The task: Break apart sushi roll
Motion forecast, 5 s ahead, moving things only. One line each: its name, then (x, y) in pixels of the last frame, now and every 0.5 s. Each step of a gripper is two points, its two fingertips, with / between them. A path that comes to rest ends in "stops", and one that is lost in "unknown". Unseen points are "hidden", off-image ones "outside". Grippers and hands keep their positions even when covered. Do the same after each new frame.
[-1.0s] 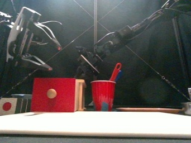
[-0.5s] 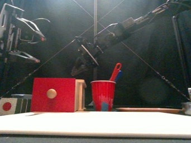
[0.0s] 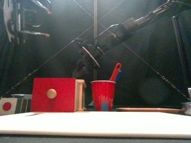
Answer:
green toy sushi roll half: (10, 106) (10, 106) (10, 106) (10, 106) (10, 106) (10, 106) (10, 106) (10, 106) (10, 106) (10, 106) (8, 103)
left gripper: (50, 13)/(49, 36) (57, 0)/(57, 12) (54, 21)/(49, 39) (49, 37)/(41, 53) (43, 52)/(31, 65) (34, 65)/(19, 76) (27, 79)/(8, 86) (26, 90)/(4, 96) (25, 100)/(3, 103) (26, 105)/(5, 106) (23, 102)/(6, 102)

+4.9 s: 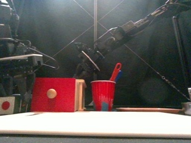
green toy sushi roll half: (9, 105) (5, 88) (25, 65) (43, 46) (53, 42) (68, 40) (77, 44) (78, 44) (78, 46) (77, 48) (76, 50)
green toy sushi roll half: (21, 106) (18, 90) (40, 64) (59, 43) (71, 37) (86, 34) (94, 37) (95, 39) (95, 40) (96, 40) (97, 40)
left gripper: (24, 105)/(7, 105) (15, 88)/(1, 89) (33, 62)/(24, 64) (49, 40)/(43, 44) (58, 35)/(52, 41) (74, 32)/(67, 39) (82, 38)/(75, 43) (83, 38)/(76, 43) (83, 40)/(76, 45) (82, 42)/(76, 47) (81, 44)/(75, 50)
right gripper: (73, 79)/(75, 79) (73, 79)/(75, 79) (78, 64)/(79, 65) (85, 46)/(87, 48) (99, 27)/(100, 31) (98, 20)/(98, 35) (90, 23)/(95, 39) (88, 30)/(93, 39) (88, 33)/(94, 40) (90, 34)/(96, 40) (93, 33)/(98, 40)

